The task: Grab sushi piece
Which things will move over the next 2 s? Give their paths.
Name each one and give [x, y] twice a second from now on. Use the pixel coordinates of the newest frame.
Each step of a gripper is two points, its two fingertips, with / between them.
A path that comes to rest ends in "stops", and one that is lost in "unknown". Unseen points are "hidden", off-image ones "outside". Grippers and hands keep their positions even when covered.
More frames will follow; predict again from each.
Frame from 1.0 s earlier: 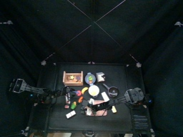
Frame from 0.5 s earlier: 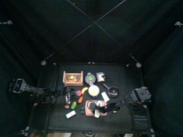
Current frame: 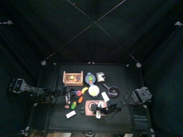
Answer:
robot's right gripper: [92, 113]/[93, 107] [92, 112]/[94, 107] [93, 110]/[95, 105] [93, 108]/[95, 103] [93, 110]/[95, 105]

